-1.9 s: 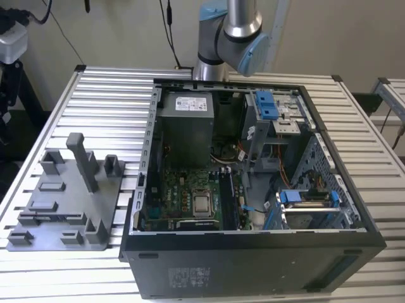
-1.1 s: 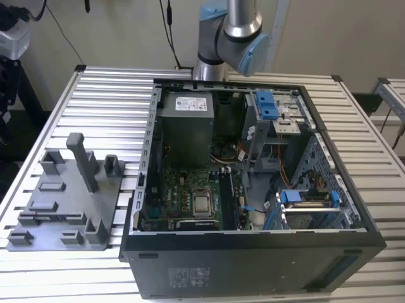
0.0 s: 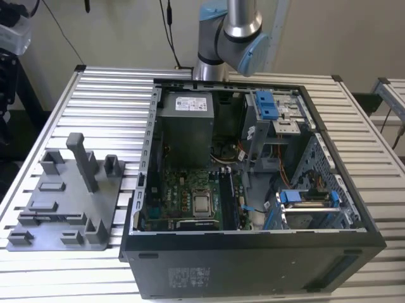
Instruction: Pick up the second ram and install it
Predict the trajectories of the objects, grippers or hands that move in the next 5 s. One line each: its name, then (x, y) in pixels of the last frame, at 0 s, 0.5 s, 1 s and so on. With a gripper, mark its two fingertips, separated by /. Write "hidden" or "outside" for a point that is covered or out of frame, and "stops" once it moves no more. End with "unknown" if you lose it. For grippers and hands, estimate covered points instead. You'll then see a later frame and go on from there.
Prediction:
black two-finger gripper: (10, 142)/(8, 143) (12, 142)/(9, 144) (13, 142)/(11, 144) (14, 142)/(12, 144) (15, 142)/(13, 144) (16, 142)/(13, 144) (16, 143)/(14, 145) (16, 143)/(15, 145) (17, 142)/(14, 145) (19, 138)/(11, 147) (21, 134)/(8, 148)

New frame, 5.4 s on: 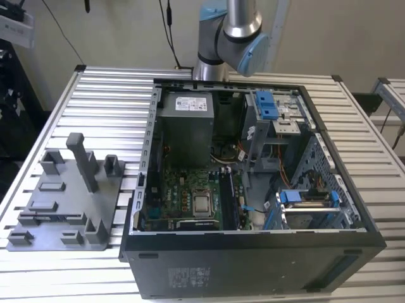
black two-finger gripper: (23, 131)/(6, 150) (23, 131)/(6, 150) (23, 133)/(7, 151) (24, 135)/(8, 154) (25, 137)/(9, 157) (25, 139)/(10, 159) (26, 141)/(11, 161) (26, 143)/(12, 163) (27, 145)/(13, 166) stops

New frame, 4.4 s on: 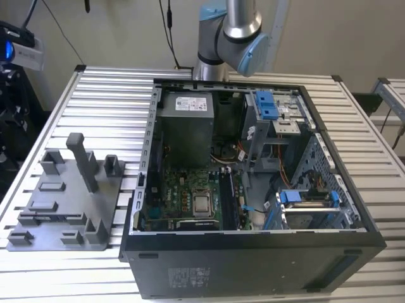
black two-finger gripper: (27, 146)/(14, 167) (28, 147)/(15, 168) (28, 148)/(15, 169) (28, 148)/(15, 169) (30, 149)/(17, 171) (31, 151)/(19, 173) (33, 154)/(21, 175) (35, 156)/(23, 178) (36, 158)/(26, 180) (38, 160)/(27, 182) (39, 162)/(28, 184)

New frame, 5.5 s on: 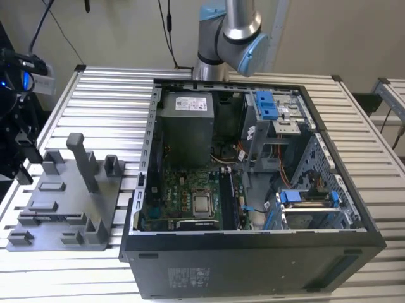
black two-finger gripper: (39, 162)/(28, 184) (40, 163)/(29, 184) (41, 165)/(31, 186) (42, 167)/(32, 189) (43, 169)/(34, 191) (45, 172)/(35, 193) (46, 174)/(37, 196) (48, 177)/(39, 198) (49, 179)/(40, 201) (50, 182)/(41, 203) (51, 184)/(43, 205)

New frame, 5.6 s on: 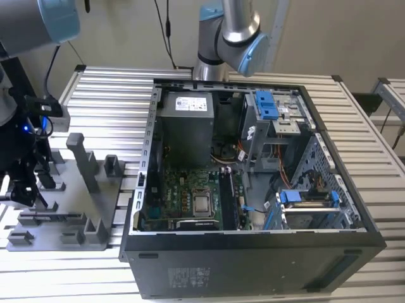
black two-finger gripper: (52, 187)/(44, 208) (53, 191)/(46, 212) (54, 195)/(48, 215) (56, 199)/(49, 219) (57, 203)/(50, 222) (57, 206)/(51, 226) (57, 207)/(51, 227) (57, 208)/(52, 226) (56, 213)/(54, 220) stops

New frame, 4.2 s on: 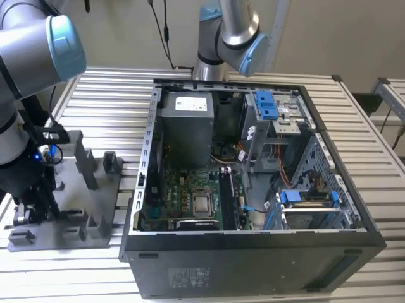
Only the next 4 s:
dark RAM stick: (53, 216) (53, 216) (53, 215) (53, 215) (51, 214) (50, 212) (48, 209) (46, 206) (45, 204)
black two-finger gripper: (56, 215)/(54, 218) (56, 214)/(54, 218) (56, 214)/(54, 217) (56, 214)/(54, 217) (55, 212)/(53, 215) (53, 210)/(52, 213) (51, 206)/(50, 210) (49, 204)/(48, 207) (48, 202)/(47, 205)

